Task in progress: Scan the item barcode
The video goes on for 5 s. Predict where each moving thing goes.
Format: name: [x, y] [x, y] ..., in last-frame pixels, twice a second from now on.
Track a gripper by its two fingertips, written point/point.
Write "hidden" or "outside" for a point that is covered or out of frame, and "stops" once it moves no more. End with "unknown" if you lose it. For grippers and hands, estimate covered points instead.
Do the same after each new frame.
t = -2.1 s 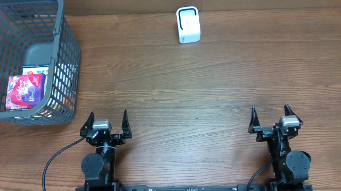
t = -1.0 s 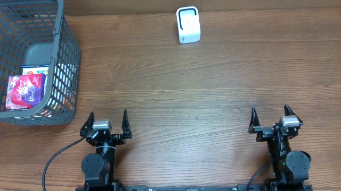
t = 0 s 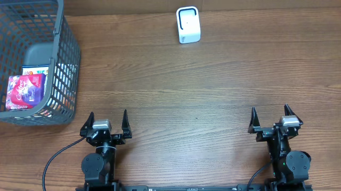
robot's left gripper: [95, 113]/[124, 111] [97, 112]/[125, 111] [124, 106]/[144, 123] [103, 101]/[133, 109] [88, 75]/[121, 75] outside/[14, 13] outside outside/[26, 67] [20, 92]/[49, 84] [27, 99]/[55, 91] [29, 101]/[53, 95]

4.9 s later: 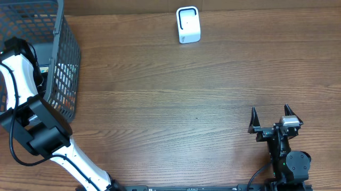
pink and purple Carefree pack: [23, 92] [23, 92] [20, 91] [27, 88] [27, 88] [27, 88] [27, 89] hidden [21, 83] [30, 83] [36, 83]
robot's left gripper: [30, 101]/[53, 94] [35, 100]/[40, 99] [31, 91]/[31, 91] outside [3, 74]/[31, 58] [27, 92]/[52, 80] [30, 96]/[45, 89] [36, 95]/[36, 95] [0, 62]/[0, 62] outside/[1, 43] [14, 82]/[36, 63]

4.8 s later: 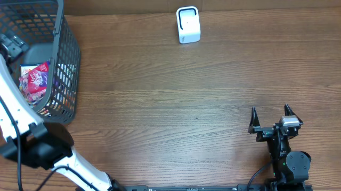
pink and purple Carefree pack: [35, 83] [37, 84] [38, 85] [35, 85] [33, 85] [50, 55] [85, 15] [164, 44] [181, 92] stops
robot's left gripper: outside/[22, 52] [29, 84]/[50, 66] [31, 93]/[53, 77] [42, 94]/[52, 87] [39, 83]/[40, 83] [10, 46]/[10, 46] [91, 16]/[92, 16] [168, 54]/[168, 54] [171, 80]/[188, 81] [154, 65]/[180, 65] [52, 53]/[86, 39]

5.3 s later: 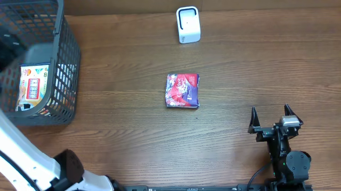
robot's left gripper: outside/[18, 41] outside/[6, 47] [1, 88]/[24, 67] [19, 90]/[43, 74] [27, 93]/[50, 77] [30, 96]/[52, 82] [33, 98]/[56, 87] [43, 99]/[47, 97] [44, 102]/[44, 102] [38, 75]/[38, 75] [24, 85]/[47, 70]

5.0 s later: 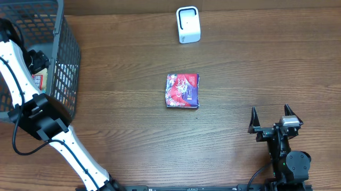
cream and orange packet with blue edges: [37, 86] [37, 86] [37, 85] [37, 85] [42, 77] [46, 70] [46, 70] [46, 70] [46, 70] [45, 70] [43, 62]
robot's left gripper: [24, 85]/[47, 70] [33, 92]/[55, 80] [33, 92]/[55, 81] [49, 90]/[49, 90] [56, 80]/[56, 80] [50, 58]/[50, 58] [39, 71]/[58, 59] [42, 74]/[65, 65] [41, 77]/[64, 67] [52, 76]/[52, 76] [52, 73]/[52, 73]

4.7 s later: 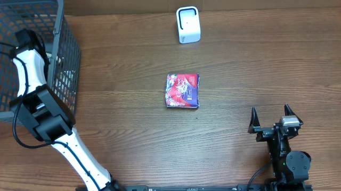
cream and orange packet with blue edges: [44, 70] [43, 57] [52, 61] [50, 62] [48, 62] [47, 62] [40, 63] [37, 66] [38, 64] [42, 61] [49, 60]
robot's left gripper: [52, 79]/[52, 79] [50, 55]/[50, 55] [28, 19]/[28, 19] [1, 46]/[21, 27] [21, 60]/[41, 42] [49, 65]/[68, 51] [43, 68]/[63, 56] [39, 74]/[53, 66] [47, 70]/[48, 70] [53, 34]/[53, 34] [36, 24]/[36, 23]

